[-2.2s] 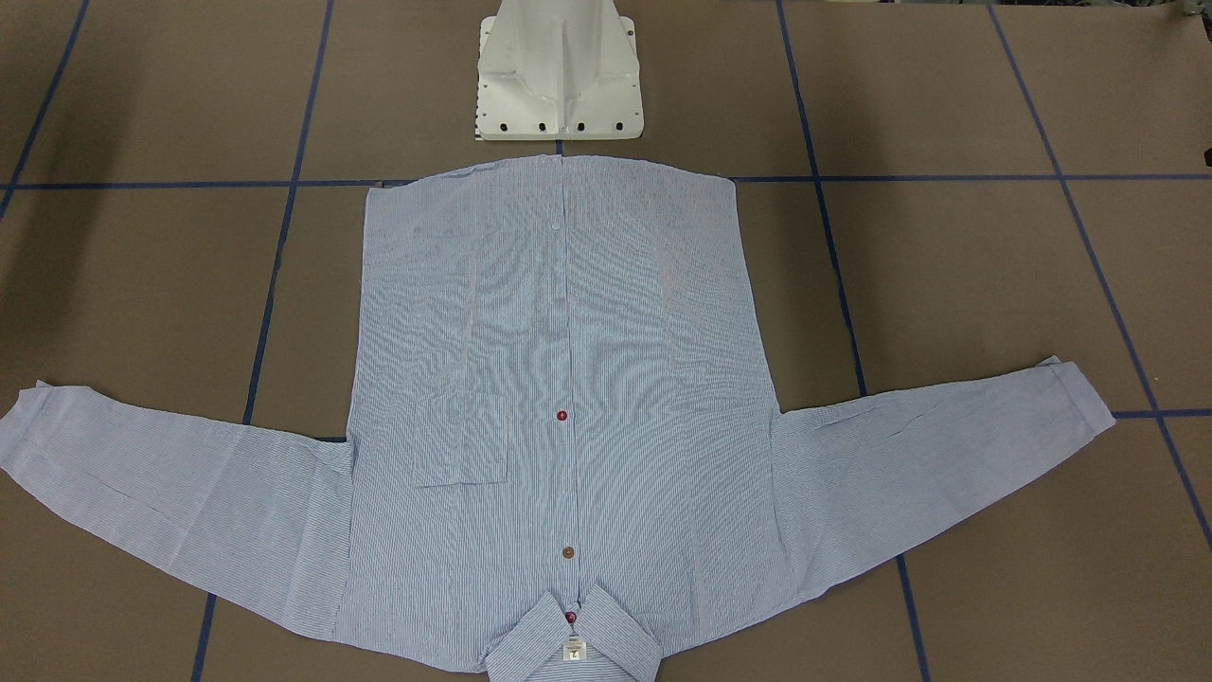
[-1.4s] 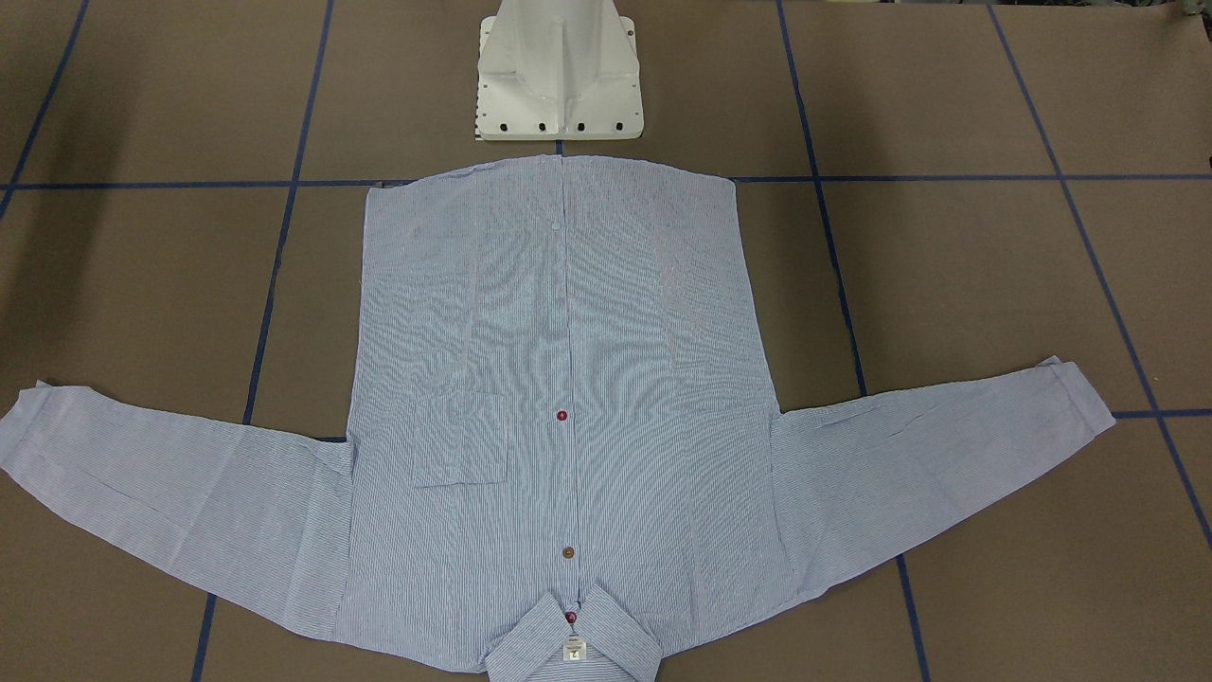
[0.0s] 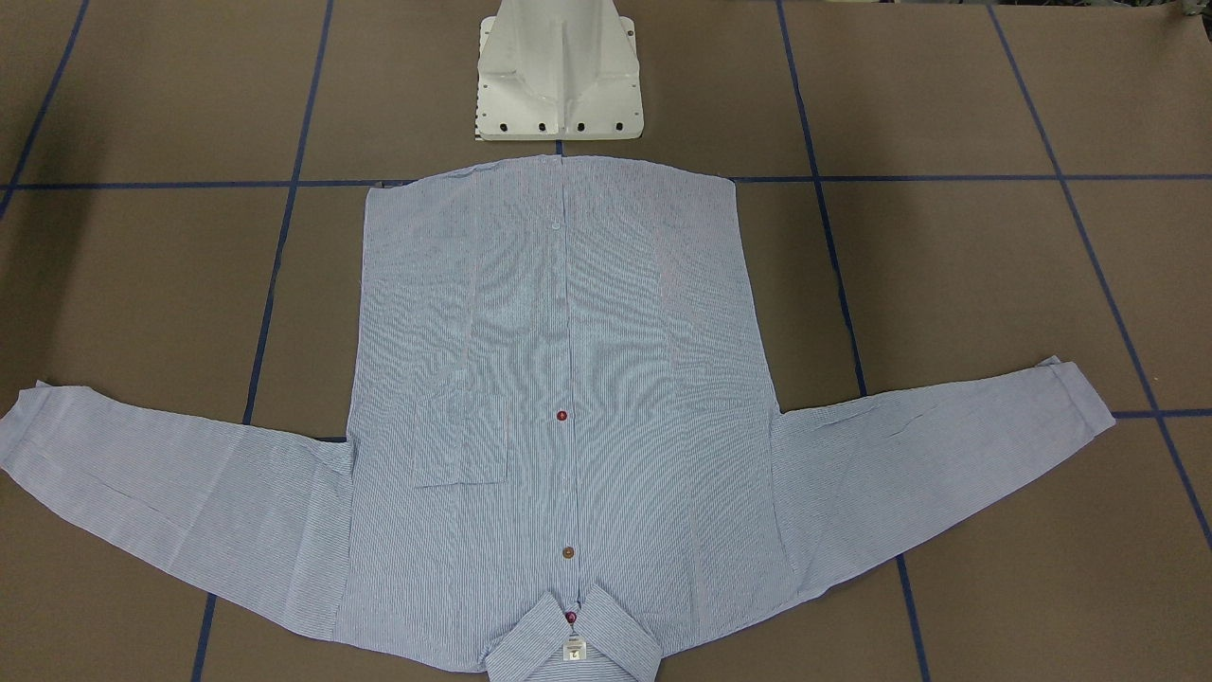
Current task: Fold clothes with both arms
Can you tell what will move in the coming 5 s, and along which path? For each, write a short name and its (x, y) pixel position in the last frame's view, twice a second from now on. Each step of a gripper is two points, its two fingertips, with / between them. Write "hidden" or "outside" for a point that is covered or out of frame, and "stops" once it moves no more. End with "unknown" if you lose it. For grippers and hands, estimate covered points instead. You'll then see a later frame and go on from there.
light blue striped shirt: (562, 432) (562, 432) (562, 432) (562, 432) (562, 432) (562, 432) (562, 432) (567, 431) (580, 430) (593, 429) (603, 427)
robot's right gripper: outside outside (15, 388)/outside (40, 395)/outside (45, 398)/outside (52, 399)/(12, 393) (42, 399)/(32, 398) (28, 401)/(27, 401) (77, 448)/(77, 448) (324, 501)/(324, 501) (544, 454)/(544, 454)

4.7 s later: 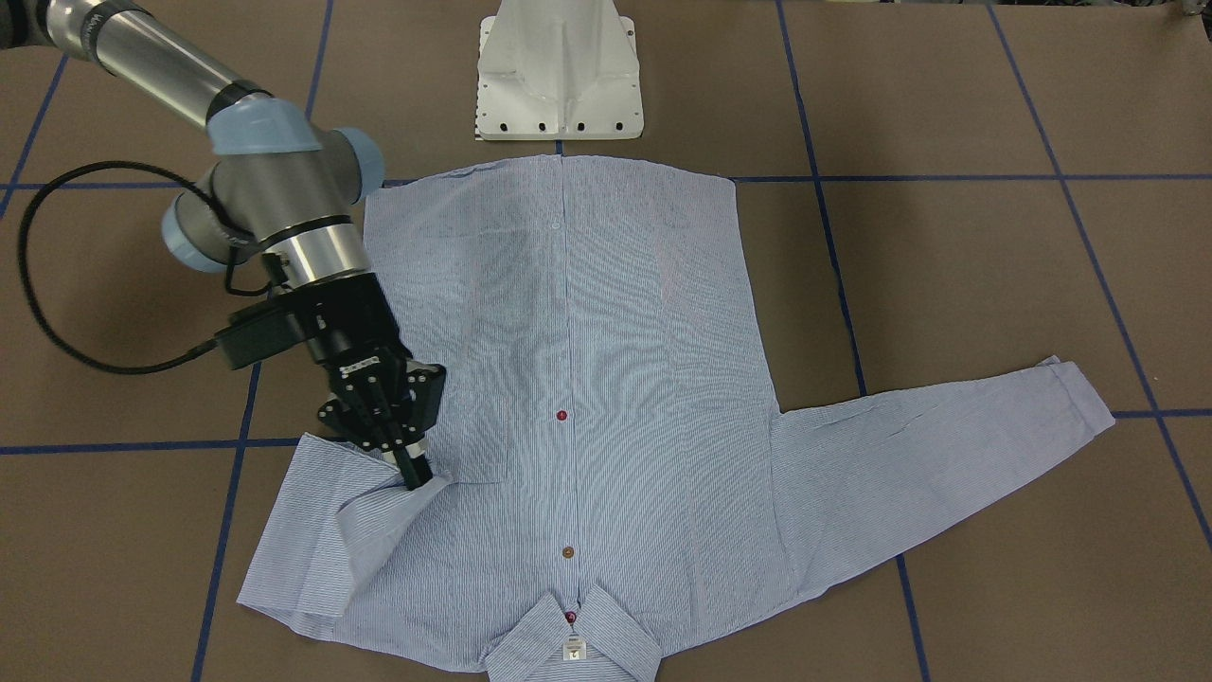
robot's left gripper: outside outside outside outside outside outside outside/(1208, 263) outside/(1144, 311) (1126, 374)/(1065, 357) (1105, 382)/(1057, 372) (1097, 382)/(1051, 373)
robot's right gripper: (422, 488)/(421, 488) (612, 442)/(612, 442) (660, 418)/(660, 418) (675, 389)/(669, 389) (731, 379)/(661, 374) (621, 443)/(531, 435) (349, 427)/(247, 433) (56, 327)/outside outside stops

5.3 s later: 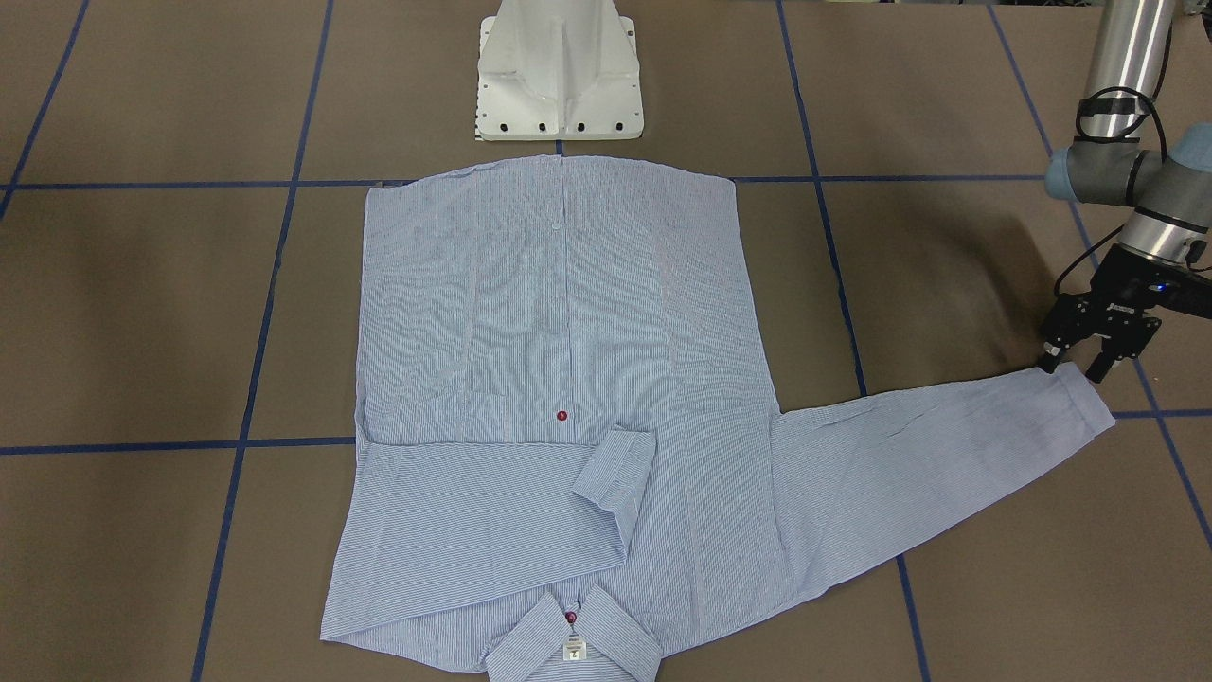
light blue striped shirt: (614, 424) (614, 424) (613, 424) (608, 424) (592, 422) (579, 420) (572, 418) stops
robot's left gripper: (1091, 381)/(1045, 372) (1083, 379)/(1043, 371) (1058, 376)/(1053, 375) (1022, 368)/(1021, 368) (932, 385)/(932, 384) (705, 349)/(705, 348) (546, 328)/(545, 327) (506, 337)/(505, 336) (501, 339)/(500, 338) (489, 324)/(461, 300) (527, 311)/(472, 261)

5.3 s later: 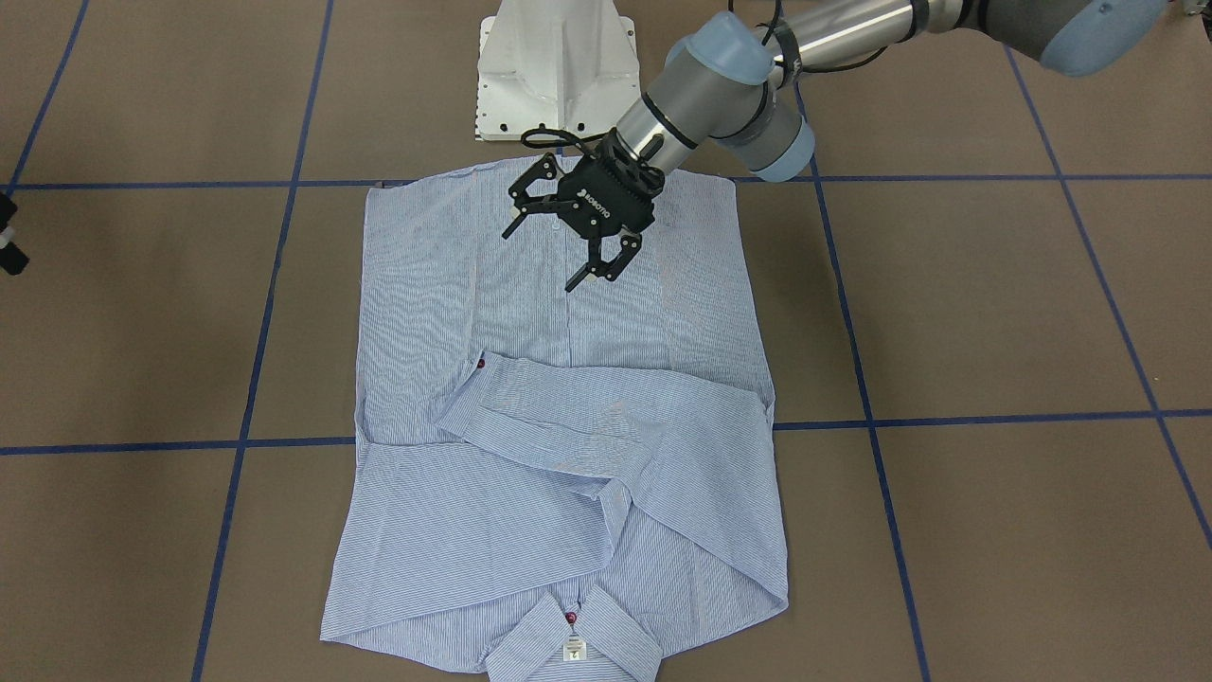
robot's left gripper: (564, 287)/(508, 238) (673, 250)/(615, 209) (757, 235)/(700, 209) (765, 212)/(711, 197) (754, 193)/(709, 185) (736, 188)/(708, 183) (731, 187)/(706, 184) (736, 189)/(710, 186) (735, 189)/(711, 186) (722, 188)/(717, 187) (716, 184)/(715, 184)
robot's right gripper: (24, 271)/outside (204, 229)/(128, 240) (320, 194)/(255, 198) (354, 176)/(292, 180) (359, 174)/(298, 178) (363, 172)/(301, 177) stops

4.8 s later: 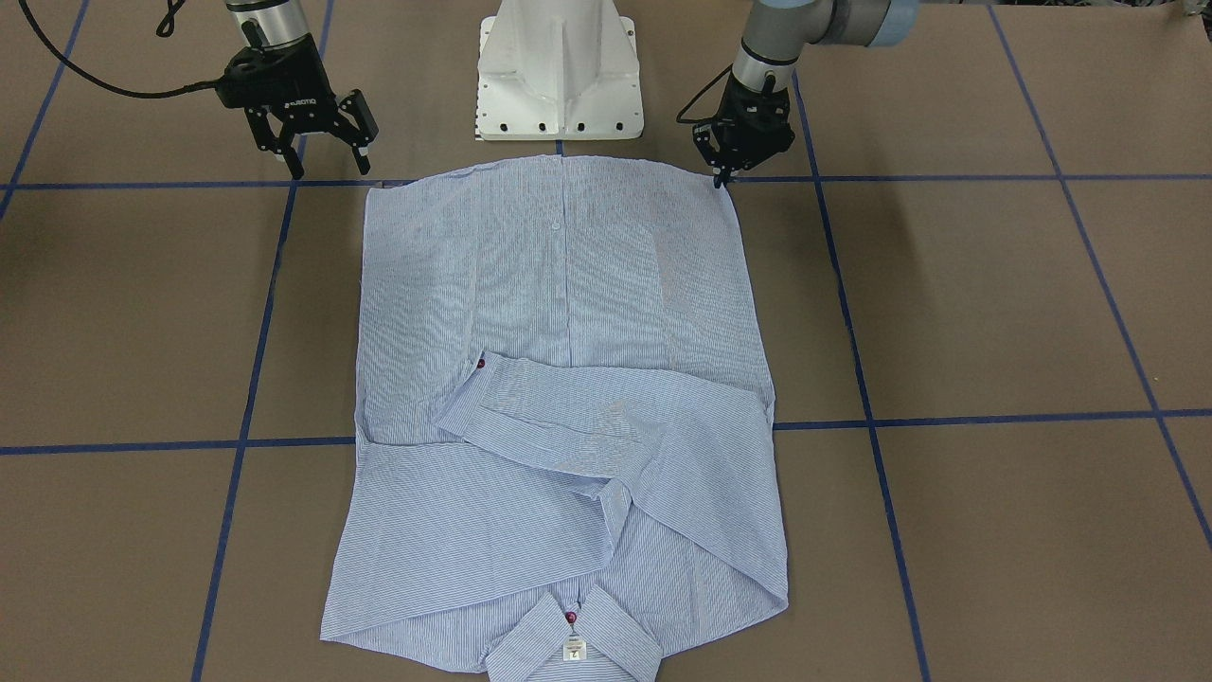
light blue striped shirt: (562, 415) (562, 415) (562, 415) (562, 415) (562, 415) (562, 415) (561, 405) (556, 356) (560, 317) (566, 281) (571, 305)
robot's left gripper: (717, 185)/(717, 185) (713, 183)/(712, 183) (709, 184)/(708, 184) (710, 186)/(709, 186) (710, 186)/(709, 186) (710, 186)/(709, 186) (706, 183)/(706, 183) (692, 103)/(691, 103) outside (714, 97)/(714, 97) (760, 198)/(759, 198)
robot's right gripper: (367, 173)/(306, 178) (371, 177)/(313, 179) (380, 182)/(339, 185) (391, 196)/(358, 198) (390, 199)/(363, 200) (391, 198)/(373, 199) (384, 197)/(383, 197) (372, 134)/(371, 134) (343, 33)/(342, 33) (362, 91)/(361, 91) (331, 199)/(329, 198)

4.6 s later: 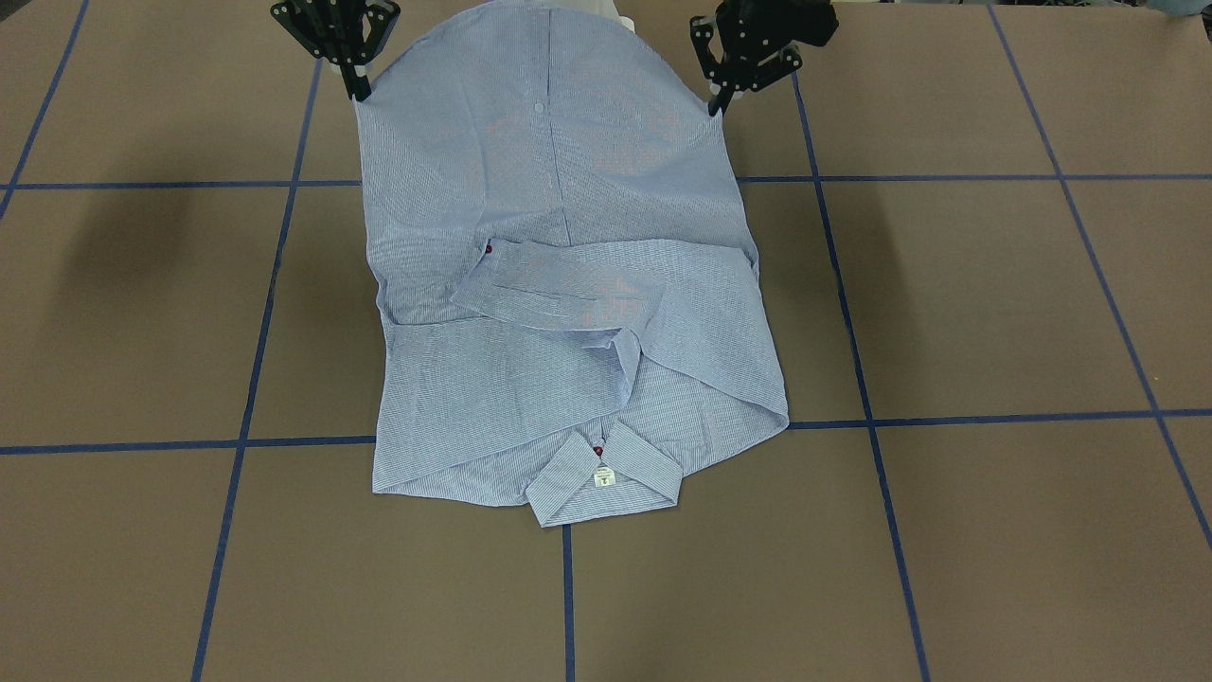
light blue striped shirt: (566, 277) (571, 308) (576, 340) (581, 372) (581, 376) stops
robot's left gripper: (715, 114)/(715, 114) (764, 211)/(764, 211) (768, 331)/(768, 331) (781, 389)/(780, 389) (789, 415)/(788, 415) (788, 420)/(783, 419) (809, 389)/(757, 371) (840, 319)/(779, 294) (804, 286)/(751, 264) (763, 267)/(726, 252) (731, 248)/(730, 248)
robot's right gripper: (360, 102)/(359, 101) (334, 221)/(332, 220) (356, 387)/(354, 387) (379, 458)/(377, 458) (364, 490)/(363, 489) (374, 491)/(369, 490) (400, 452)/(344, 448) (398, 424)/(320, 421) stops

